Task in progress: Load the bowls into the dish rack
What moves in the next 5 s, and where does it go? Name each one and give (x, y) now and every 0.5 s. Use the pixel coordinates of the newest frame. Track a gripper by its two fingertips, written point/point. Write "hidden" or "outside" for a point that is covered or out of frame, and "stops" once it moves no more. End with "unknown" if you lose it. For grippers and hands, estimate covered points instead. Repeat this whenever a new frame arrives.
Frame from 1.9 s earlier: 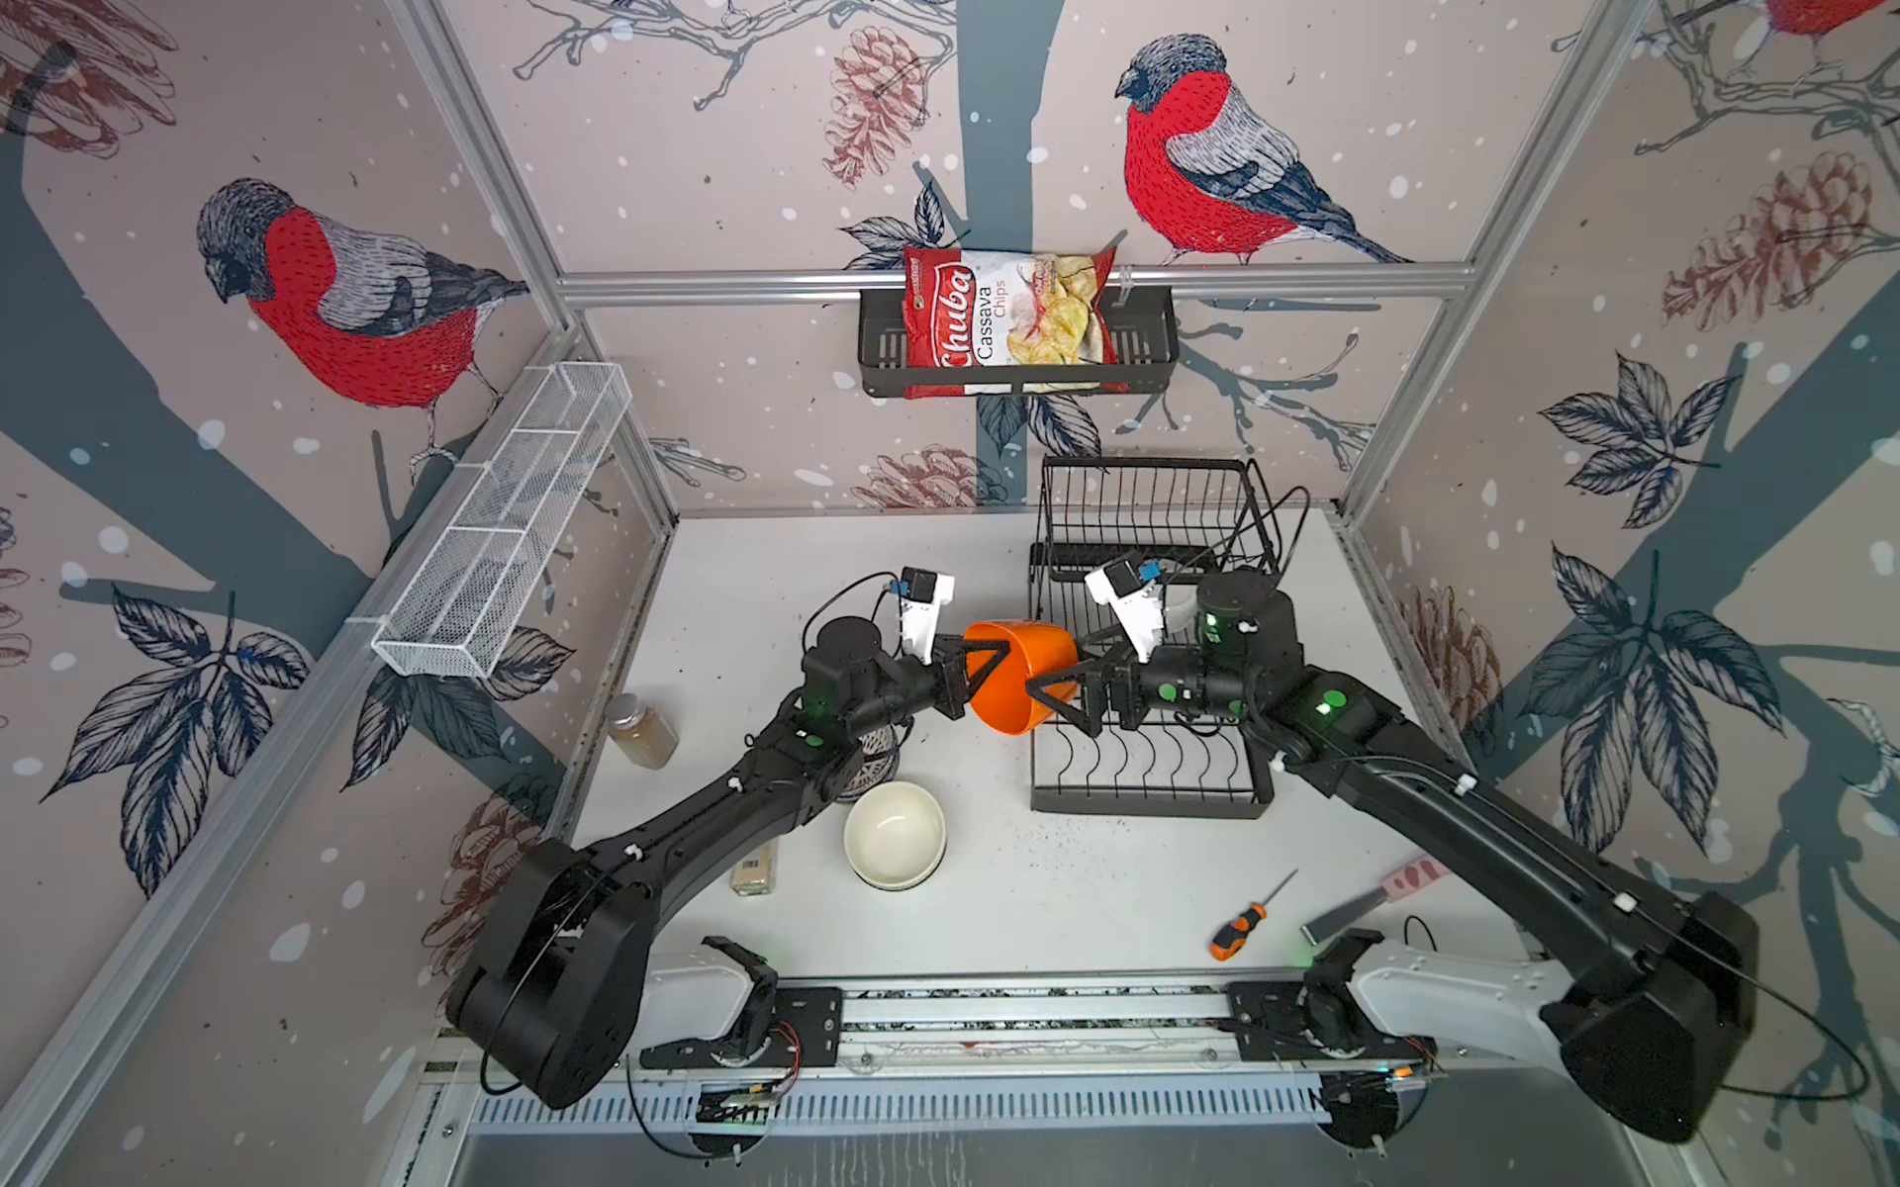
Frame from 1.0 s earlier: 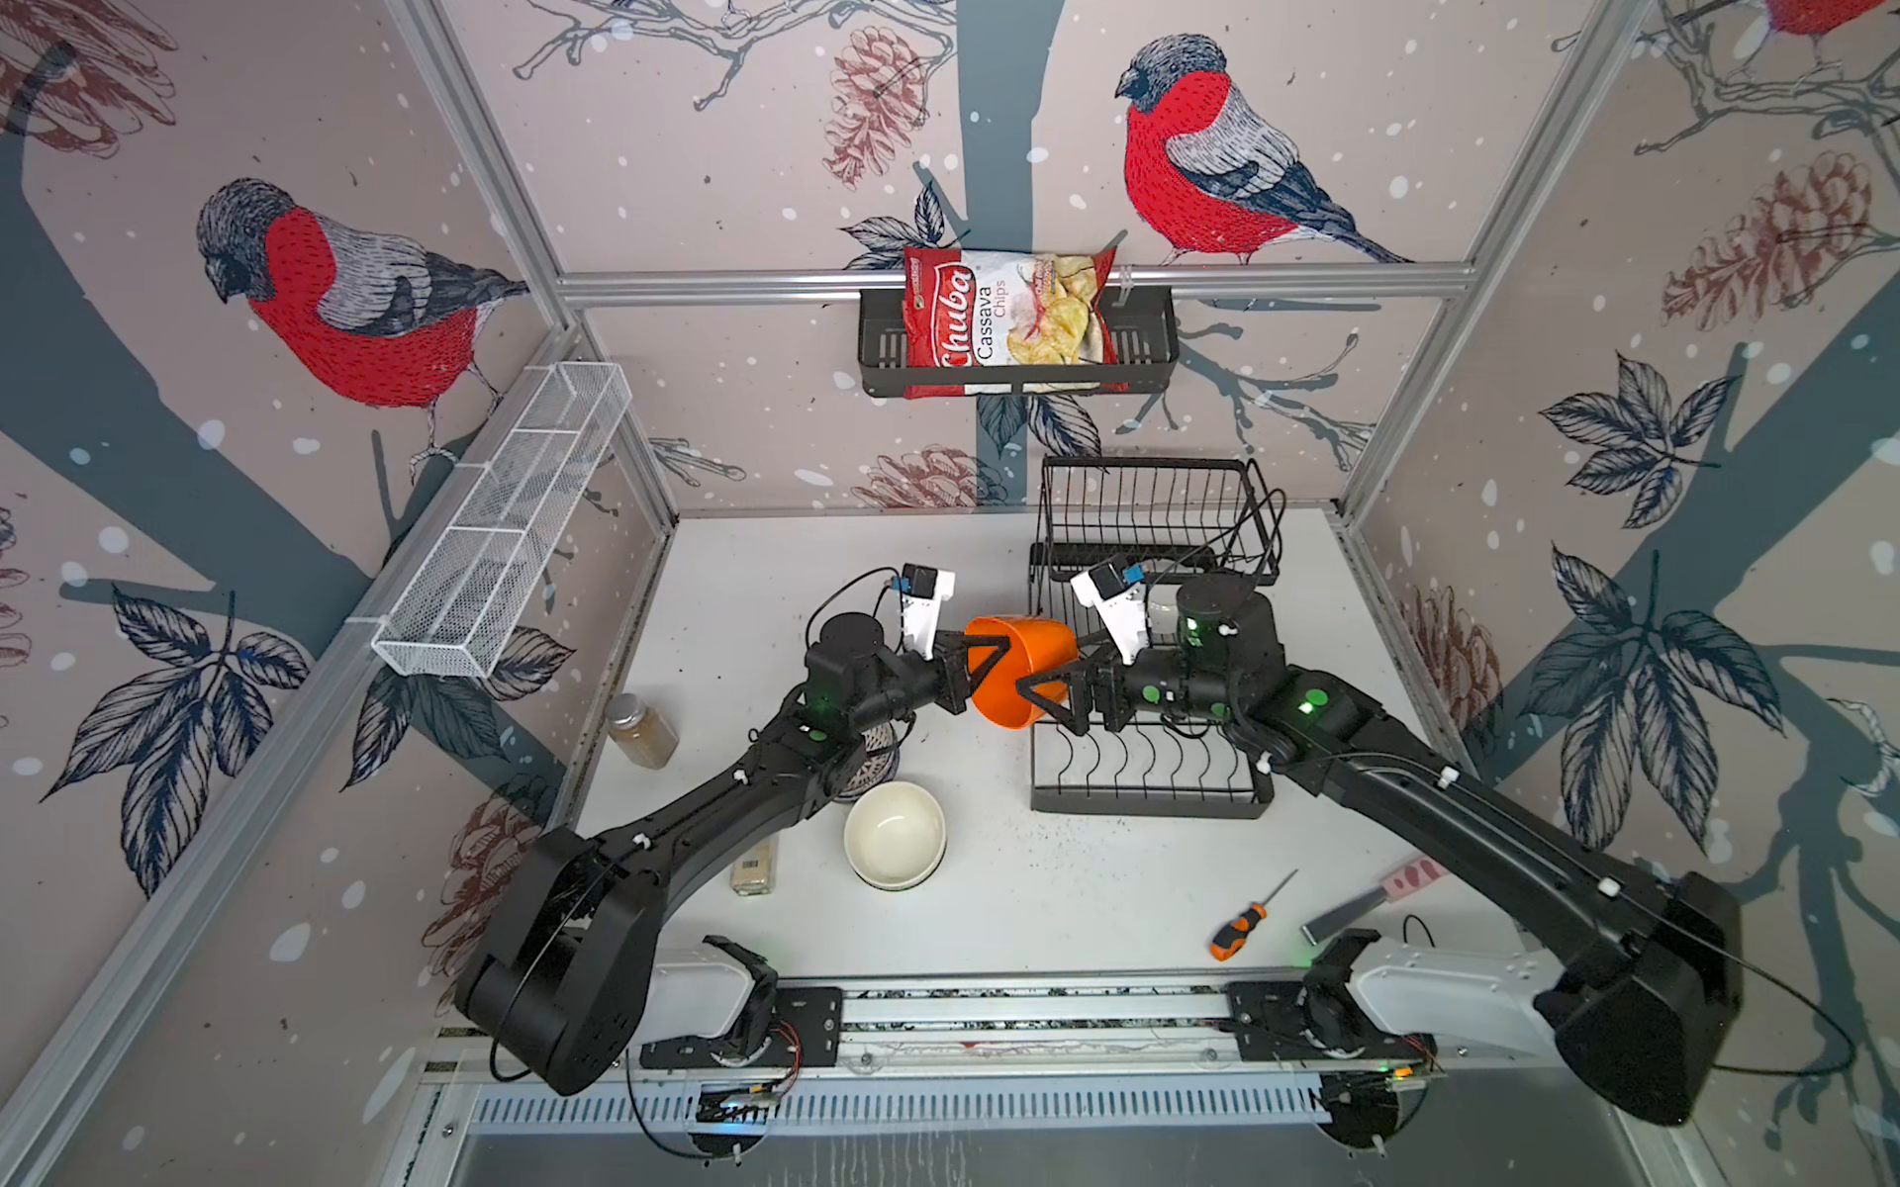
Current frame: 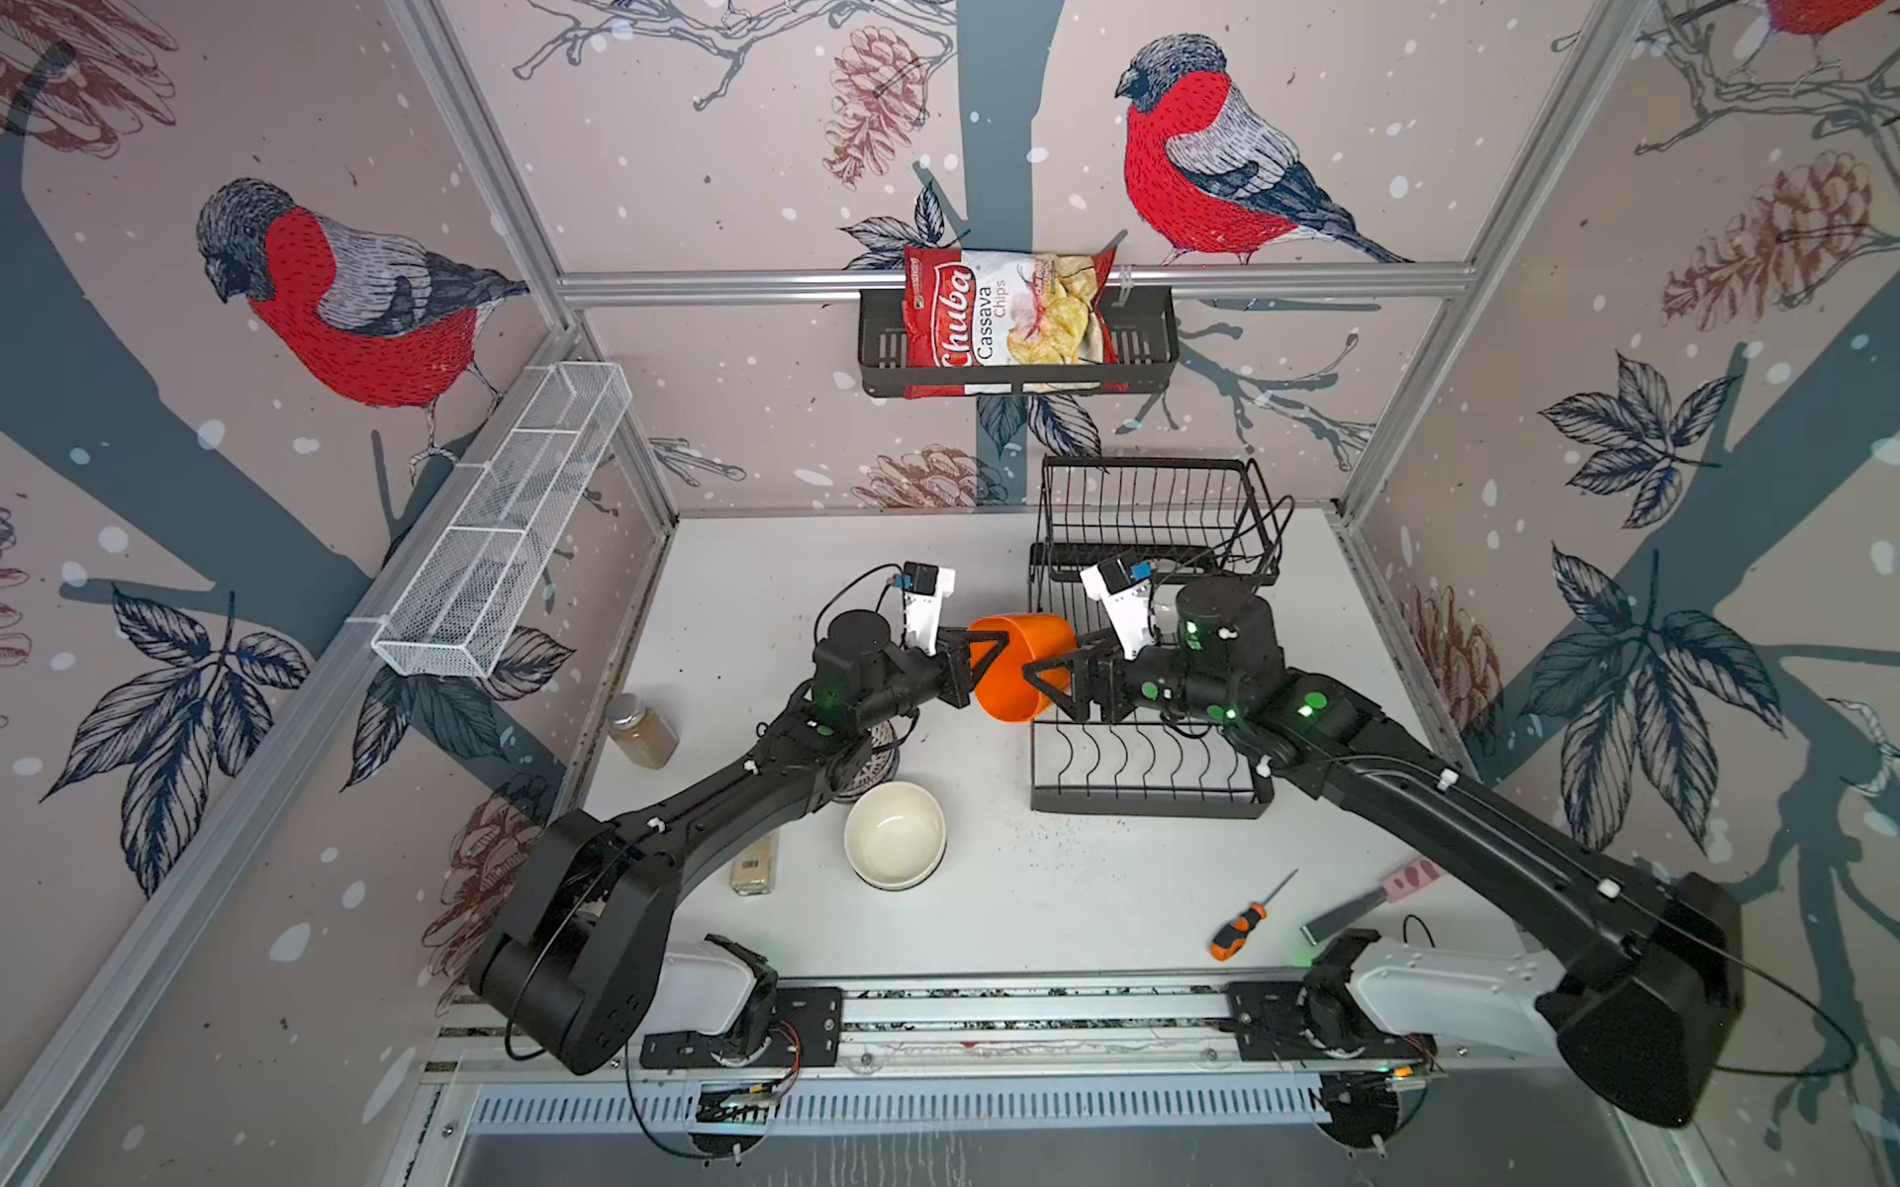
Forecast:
orange bowl: (1024, 665) (1026, 665) (1031, 663) (1037, 661) (1050, 659) (1082, 661) (1100, 659) (1098, 644) (1100, 630) stops
robot's left gripper: (1005, 636)/(1007, 637) (1007, 635)/(1009, 636) (1011, 635)/(1013, 636) (1010, 636)/(1024, 641) (1010, 635)/(1034, 643) (997, 628)/(1028, 640) (971, 635)/(1006, 647) (929, 649)/(972, 659) (912, 653)/(955, 660) stops
robot's right gripper: (1027, 672)/(1066, 647) (1026, 670)/(1067, 645) (1023, 674)/(1064, 648) (1029, 674)/(1070, 649) (1041, 667)/(1088, 645) (1072, 666)/(1127, 649) (1080, 675)/(1138, 654) (1072, 671)/(1125, 642) (1075, 669)/(1118, 634) (1083, 649)/(1121, 614) (1085, 641)/(1121, 608)

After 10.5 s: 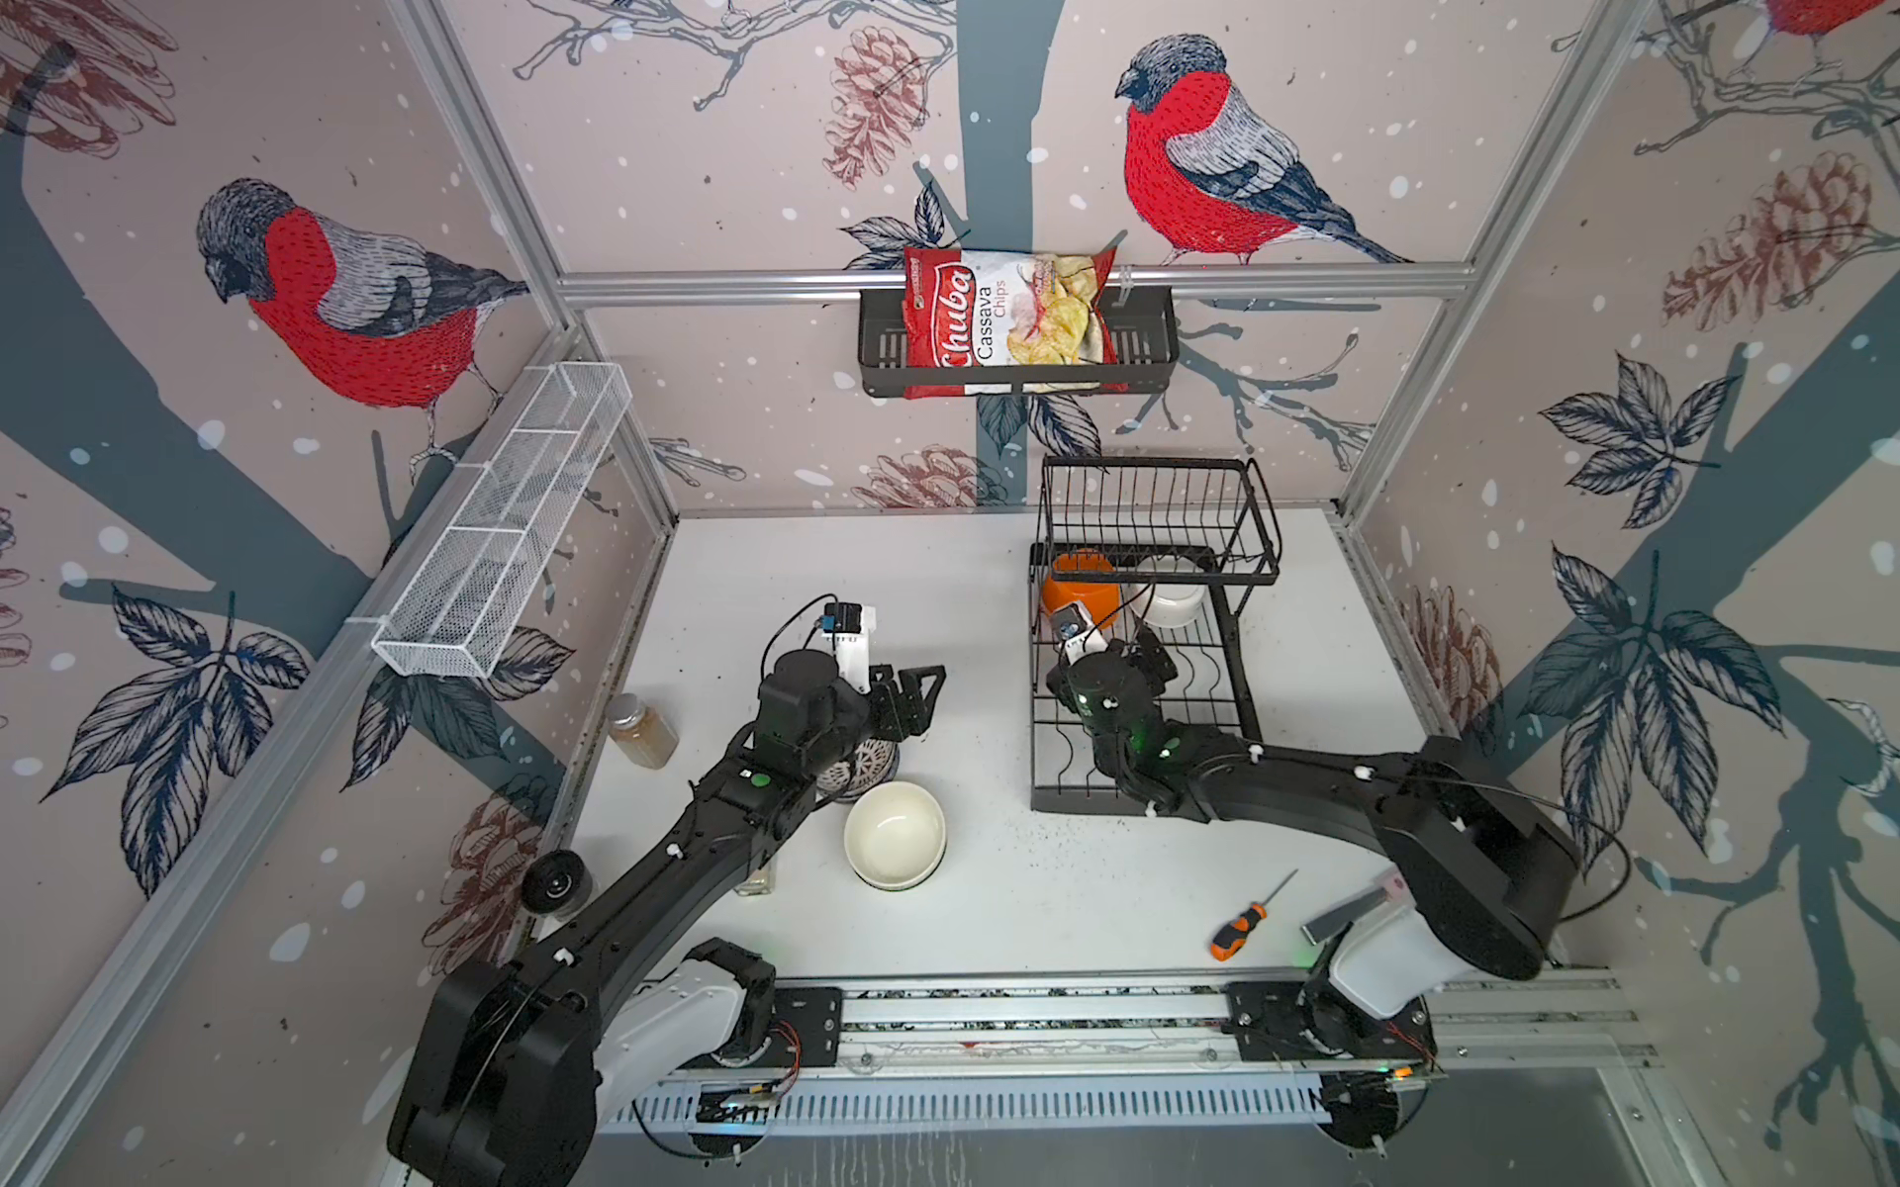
cream bowl: (894, 834) (894, 834) (894, 834) (894, 834) (894, 834) (895, 833) (896, 832) (899, 826) (908, 814) (927, 796) (959, 765)
robot's left gripper: (894, 669)/(943, 671) (874, 683)/(934, 681) (847, 713)/(916, 704) (836, 765)/(906, 752) (828, 806)/(879, 793) (837, 833)/(874, 822) (847, 835)/(867, 829) (855, 832)/(860, 830) (861, 824)/(866, 822) (886, 798)/(891, 797) (909, 768)/(914, 767)
robot's right gripper: (1073, 652)/(1136, 622) (1056, 654)/(1127, 630) (1034, 664)/(1101, 642) (1022, 678)/(1086, 656) (1022, 681)/(1084, 658) (1030, 680)/(1093, 659) (1034, 683)/(1095, 662) (1041, 684)/(1102, 663) (1046, 684)/(1107, 664) (1046, 676)/(1105, 657) (1043, 668)/(1102, 648)

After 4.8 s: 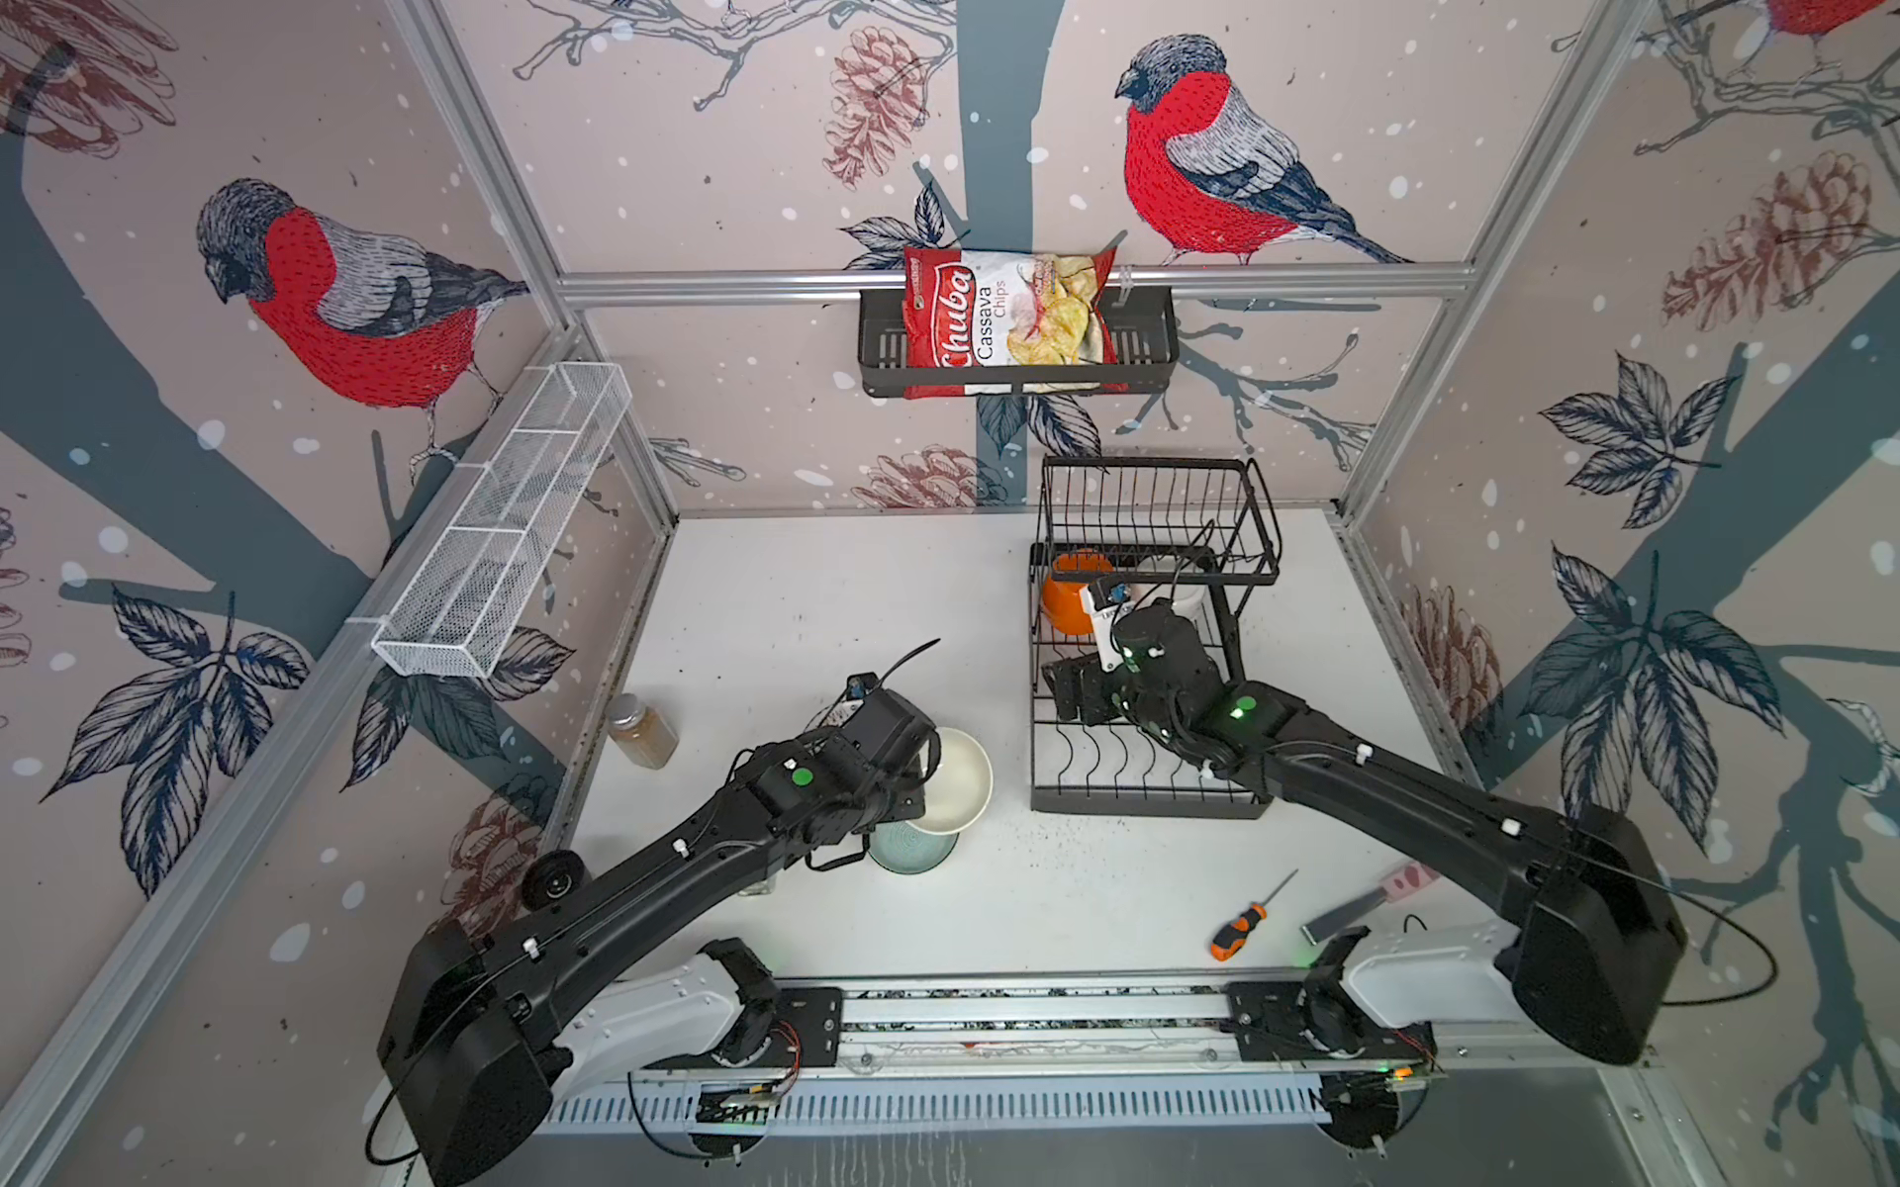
cream bowl: (941, 780) (986, 742) (1030, 703) (1050, 688) (1055, 688) (1058, 688) (1060, 688) (1060, 688) (1069, 684) (1083, 678) (1126, 661)
robot's left gripper: (894, 783)/(900, 782) (941, 735)/(946, 735) (986, 695)/(991, 696) (1011, 677)/(1017, 678) (1015, 679)/(1020, 679) (1019, 679)/(1024, 680) (1020, 678)/(1025, 679) (1020, 679)/(1026, 680) (996, 675)/(1047, 682) (969, 672)/(1040, 679) (949, 674)/(1021, 678)
robot's right gripper: (1044, 669)/(1104, 650) (1050, 660)/(1110, 641) (1061, 660)/(1120, 641) (1070, 678)/(1120, 664) (1075, 671)/(1114, 663) (1077, 673)/(1103, 667) (1081, 671)/(1097, 667) (1092, 675)/(1100, 673) (1098, 668)/(1105, 667) (1129, 660)/(1136, 658) (1162, 664)/(1169, 662)

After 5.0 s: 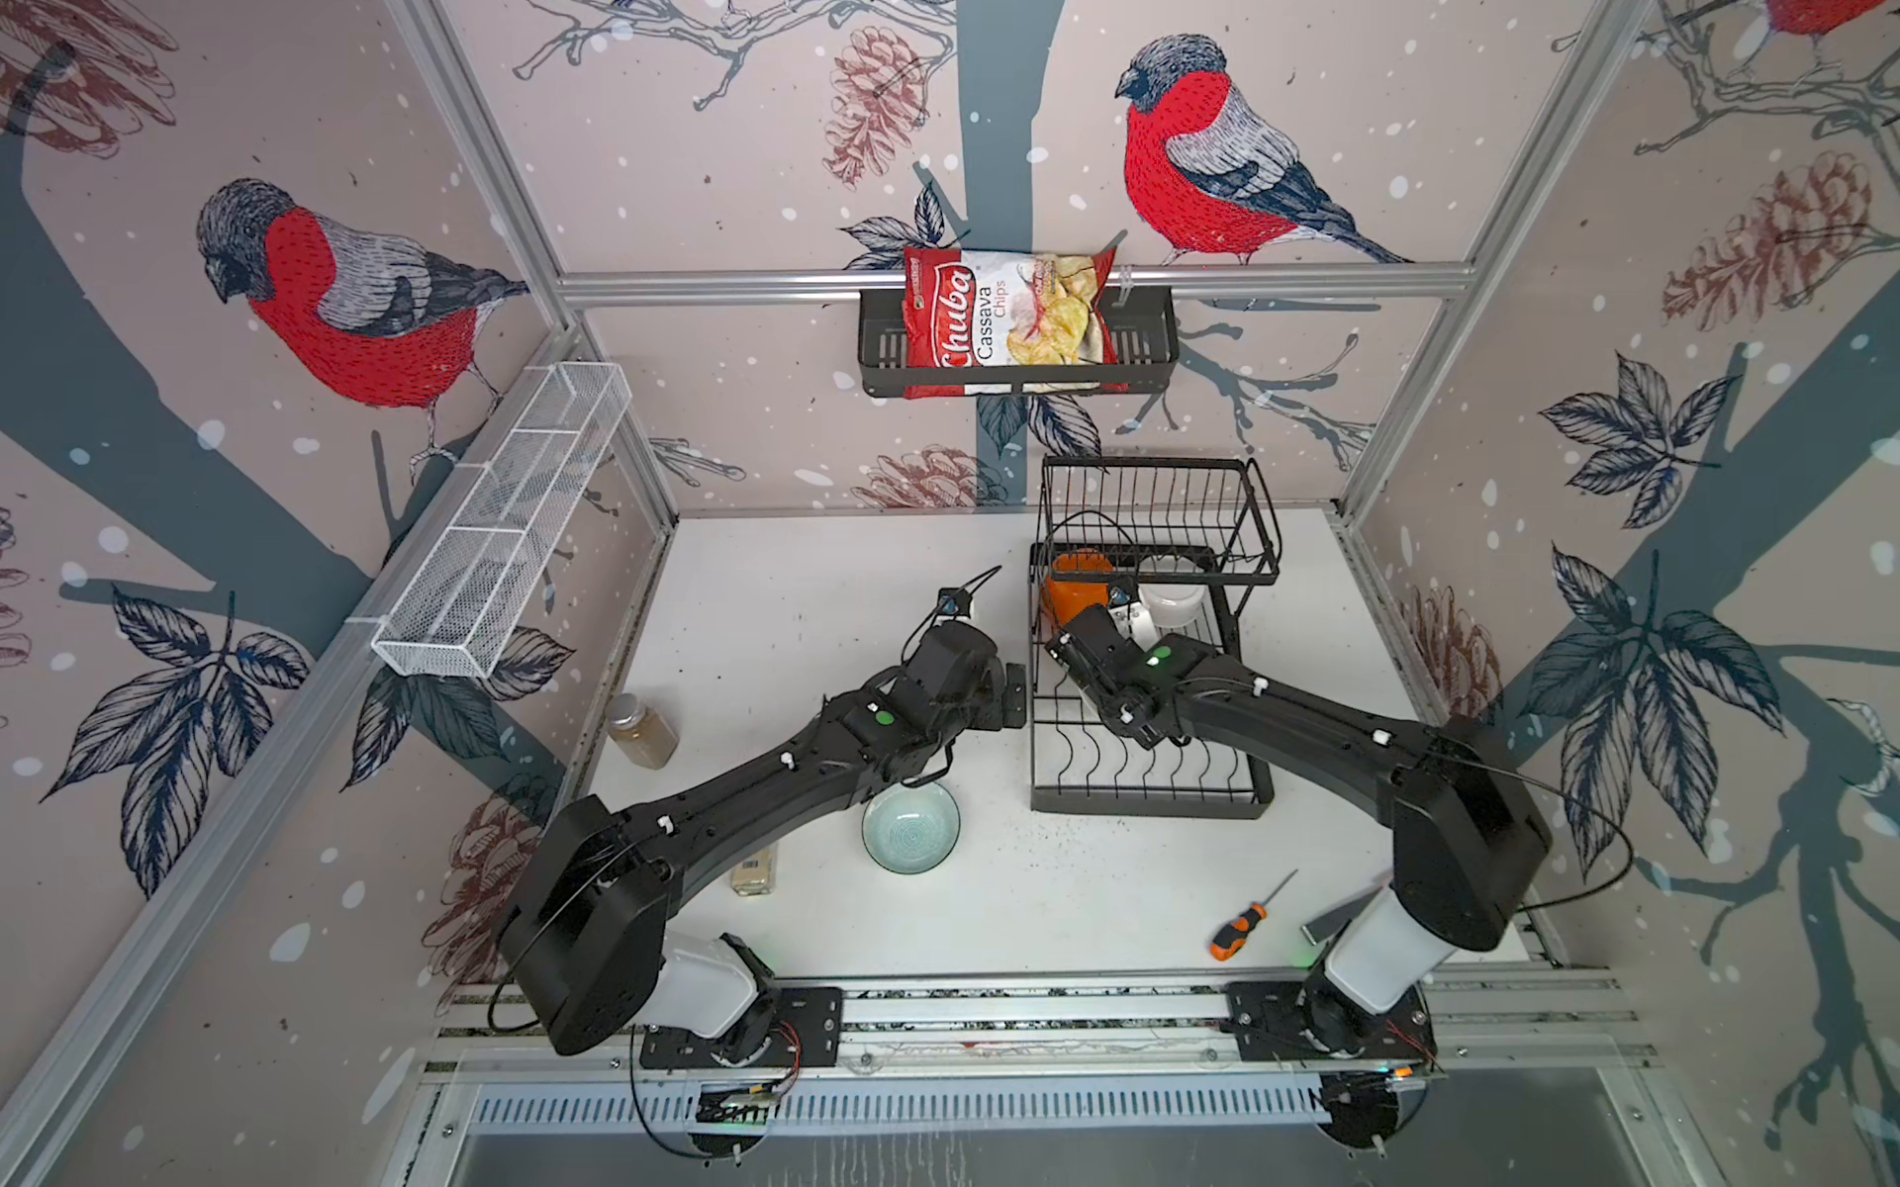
cream bowl: (1125, 662) (1140, 656) (1167, 644) (1171, 642) (1174, 641) (1176, 641) (1172, 647) (1144, 663) (1127, 674) (1117, 682) (1113, 685)
robot's left gripper: (950, 672)/(1022, 677) (939, 674)/(1010, 677) (929, 675)/(1001, 677) (927, 676)/(998, 678) (925, 676)/(996, 677) (927, 678)/(998, 679) (950, 683)/(1019, 689) (1021, 674)/(1087, 688) (1044, 672)/(1100, 685) (1067, 674)/(1081, 677) (1067, 668)/(1072, 668)
robot's right gripper: (1161, 663)/(1167, 662) (1193, 664)/(1199, 662) (1219, 657)/(1225, 657) (1230, 658)/(1236, 657) (1229, 656)/(1235, 655) (1229, 659)/(1235, 659) (1221, 665)/(1228, 665) (1182, 665)/(1189, 665) (1167, 669)/(1173, 668) (1143, 670)/(1149, 670) (1138, 671)/(1147, 671)

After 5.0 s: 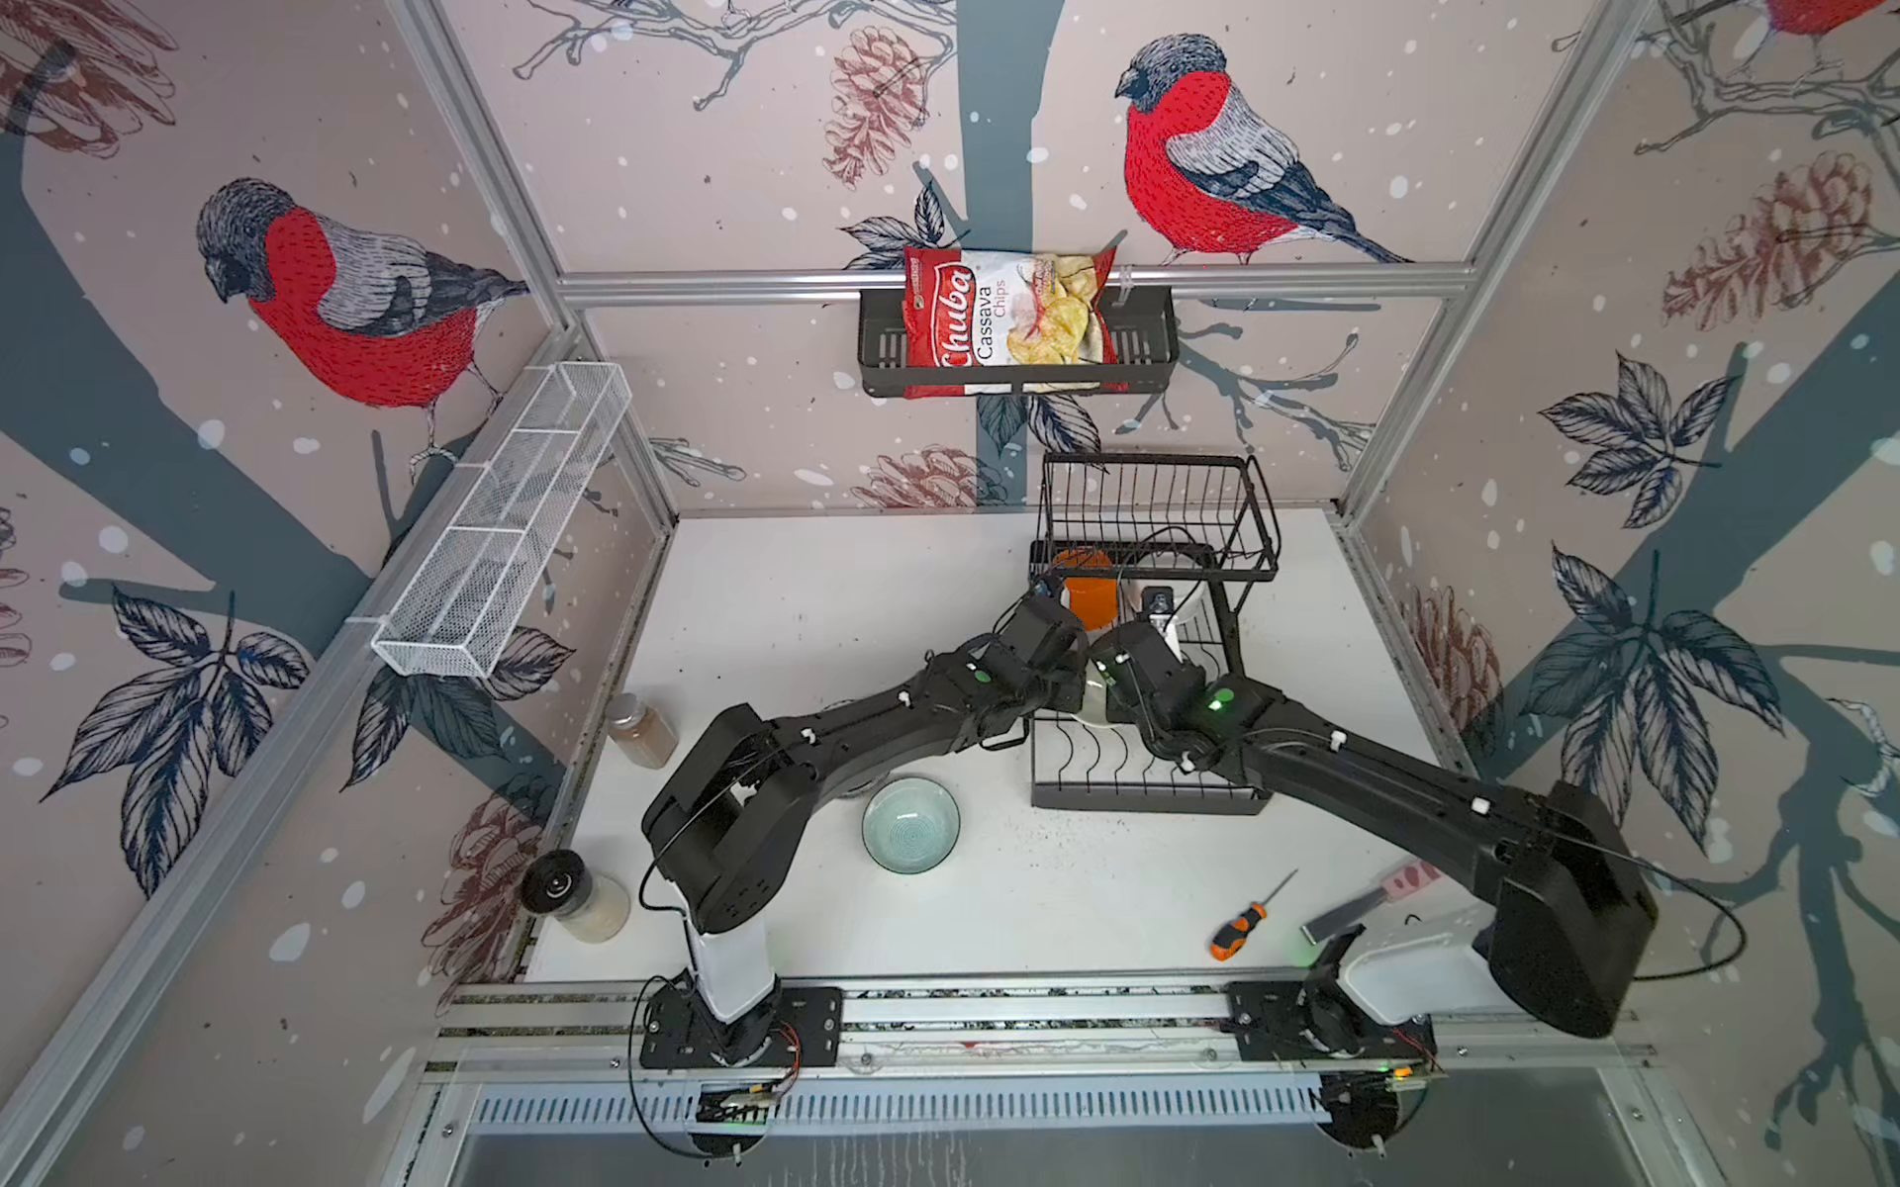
cream bowl: (1113, 685) (1110, 691) (1107, 691) (1105, 691) (1104, 691) (1110, 685) (1127, 672) (1149, 658) (1165, 650) (1182, 644) (1193, 644)
robot's left gripper: (1067, 669)/(1073, 670) (1070, 682)/(1075, 683) (1067, 681)/(1073, 682) (1067, 681)/(1073, 682) (1067, 679)/(1072, 680) (1064, 676)/(1071, 677) (1046, 675)/(1091, 684) (1017, 671)/(1081, 683) (982, 671)/(1046, 678) (971, 673)/(1035, 679) (964, 674)/(1029, 679)
robot's right gripper: (1135, 669)/(1148, 669) (1123, 659)/(1149, 660) (1134, 675)/(1145, 674) (1137, 676)/(1146, 675) (1136, 673)/(1147, 672) (1140, 677)/(1145, 676) (1181, 663)/(1187, 662) (1203, 658)/(1209, 657) (1216, 670)/(1221, 670) (1225, 658)/(1229, 657) (1230, 655)/(1234, 654)

